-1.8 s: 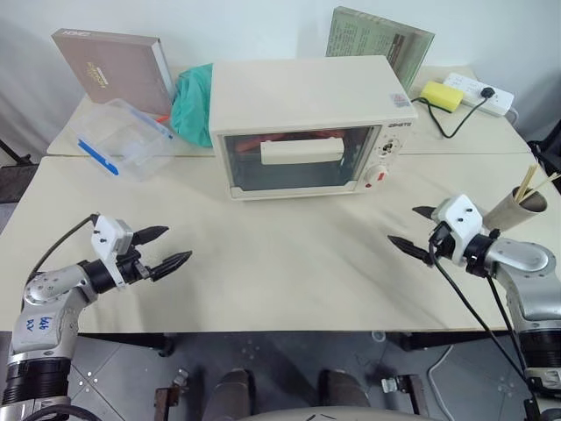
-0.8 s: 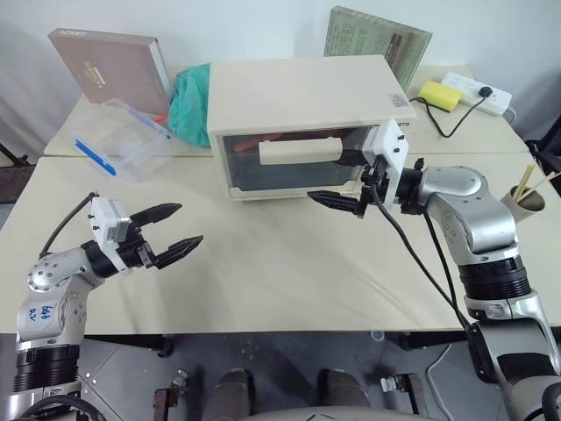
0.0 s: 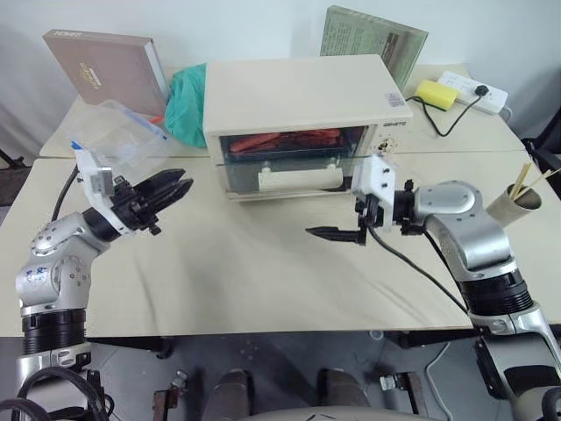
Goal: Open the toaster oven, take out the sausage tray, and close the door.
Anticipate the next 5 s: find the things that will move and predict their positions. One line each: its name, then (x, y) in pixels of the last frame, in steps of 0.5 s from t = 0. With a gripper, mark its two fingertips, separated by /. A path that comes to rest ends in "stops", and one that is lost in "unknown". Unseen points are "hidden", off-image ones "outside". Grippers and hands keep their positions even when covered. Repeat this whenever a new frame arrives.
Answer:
glass oven door with white handle: (293, 175) (295, 186) (298, 192) (305, 198) (298, 218) (292, 230) (287, 231) stops
cream toaster oven: (302, 125) (302, 125) (304, 125) (311, 125) (307, 125) (302, 125) (293, 124) (287, 124) stops
metal baking tray: (287, 133) (286, 133) (289, 133) (295, 133) (291, 133) (286, 133) (278, 134) (273, 134) (271, 135) (270, 143) (272, 154)
red sausage: (254, 141) (255, 141) (257, 141) (264, 140) (260, 141) (256, 141) (247, 142) (241, 142) (239, 143) (239, 150) (241, 165)
red sausage: (316, 133) (315, 133) (317, 133) (324, 133) (321, 133) (316, 133) (307, 132) (301, 132) (300, 132) (298, 137) (299, 149)
left gripper: (186, 171)/(194, 180) (210, 168)/(213, 172) (242, 176)/(245, 180) (250, 185)/(253, 187) (252, 210)/(255, 213) (251, 222)/(254, 224) (238, 216)/(241, 218) (224, 214)/(226, 216) (218, 213)/(220, 214) (213, 207)/(216, 208) (206, 201)/(208, 203)
right gripper: (317, 186)/(305, 230) (309, 200)/(296, 242) (320, 217)/(311, 258) (347, 232)/(343, 272) (352, 196)/(342, 236) (337, 174)/(322, 207) (305, 167)/(295, 182) (291, 152)/(288, 165) (284, 145)/(283, 159) (282, 152)/(282, 160) (284, 166)/(285, 171)

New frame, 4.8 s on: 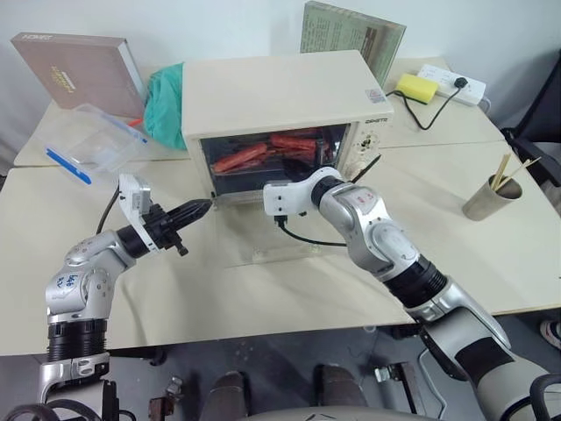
cream toaster oven: (282, 124) (284, 124) (286, 124) (289, 123) (292, 122) stops
metal baking tray: (270, 149) (274, 162) (279, 175) (284, 181) (284, 175) (287, 180) (288, 181) (288, 172) (285, 182) (277, 198) (276, 199)
red sausage: (239, 158) (244, 175) (247, 193) (251, 197) (252, 190) (253, 194) (254, 195) (252, 193) (250, 206) (247, 229) (247, 229)
red sausage: (296, 143) (304, 159) (311, 175) (315, 178) (316, 175) (319, 178) (321, 179) (320, 189) (318, 199) (315, 211) (315, 211)
red sausage: (296, 131) (301, 143) (305, 155) (309, 159) (310, 155) (312, 159) (313, 160) (322, 171) (321, 186) (316, 199) (315, 198)
left gripper: (209, 201)/(212, 203) (200, 202)/(202, 205) (193, 203)/(195, 205) (189, 203)/(192, 205) (189, 201)/(192, 203) (189, 201)/(192, 203) (189, 201)/(192, 203) (191, 201)/(194, 203) (198, 210)/(201, 210) (196, 213)/(201, 209) (214, 219)/(221, 208)
right gripper: (282, 160)/(283, 164) (287, 176)/(289, 181) (292, 194)/(294, 198) (296, 197)/(298, 203) (296, 192)/(298, 197) (299, 196)/(301, 202) (302, 196)/(303, 202) (301, 196)/(304, 202) (300, 207)/(303, 212) (297, 223)/(301, 227) (296, 222)/(300, 227)

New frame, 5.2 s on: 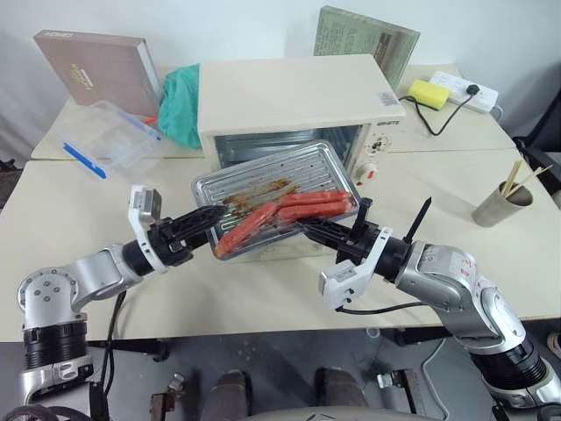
glass oven door with white handle: (292, 231) (292, 231) (292, 231) (292, 230) (293, 230) (294, 231) (295, 231) (295, 228) (293, 202) (287, 162) (287, 161)
metal baking tray: (275, 199) (276, 199) (278, 204) (277, 217) (267, 232) (234, 247) (177, 265) (124, 262) (87, 248) (94, 252) (175, 256)
red sausage: (246, 229) (247, 228) (248, 232) (250, 242) (244, 256) (208, 275) (156, 300) (117, 302) (89, 283) (96, 287) (150, 277)
red sausage: (315, 210) (315, 210) (314, 214) (311, 226) (302, 242) (275, 257) (228, 268) (183, 252) (146, 229) (151, 233) (213, 240)
red sausage: (315, 198) (316, 198) (315, 203) (312, 215) (303, 231) (273, 245) (223, 257) (175, 244) (136, 223) (142, 228) (208, 230)
left gripper: (221, 221)/(230, 208) (221, 215)/(228, 202) (226, 214)/(230, 207) (231, 224)/(234, 221) (224, 236)/(228, 233) (185, 254)/(188, 251) (125, 282)/(128, 278) (78, 293)/(79, 290) (47, 284)/(47, 281) (55, 285)/(55, 282) (129, 274)/(131, 270)
right gripper: (296, 222)/(300, 226) (297, 222)/(301, 226) (297, 225)/(301, 230) (294, 226)/(297, 245) (295, 232)/(299, 276) (322, 230)/(325, 272) (353, 214)/(351, 233) (355, 233)/(355, 236) (340, 207)/(340, 210) (333, 142)/(333, 146) (352, 191)/(352, 195)

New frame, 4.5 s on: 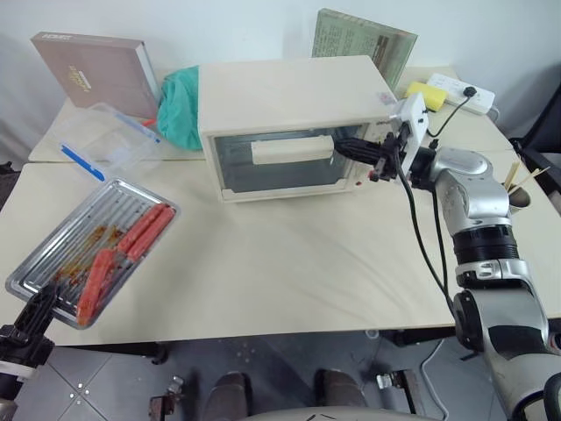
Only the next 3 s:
glass oven door with white handle: (287, 162) (287, 161) (289, 160) (296, 160) (302, 160) (300, 161) (293, 161)
cream toaster oven: (294, 125) (291, 123) (292, 122) (301, 123) (310, 125) (307, 125) (298, 124)
metal baking tray: (94, 252) (175, 256) (251, 264) (294, 267) (299, 260) (296, 264) (291, 267)
red sausage: (96, 287) (150, 277) (212, 270) (261, 264) (266, 257) (268, 260) (265, 263)
red sausage: (151, 233) (213, 240) (276, 253) (320, 268) (325, 271) (323, 274) (319, 276)
red sausage: (142, 228) (208, 230) (276, 239) (321, 247) (326, 244) (322, 247) (317, 246)
left gripper: (55, 285)/(55, 282) (129, 274)/(131, 270) (201, 266)/(204, 262) (247, 259)/(250, 256) (253, 252)/(256, 249) (251, 255)/(258, 243) (200, 233)/(217, 233)
right gripper: (333, 142)/(333, 146) (352, 191)/(352, 195) (367, 223)/(367, 227) (374, 228)/(374, 231) (376, 226)/(376, 229) (377, 222)/(377, 226) (382, 223)/(382, 237)

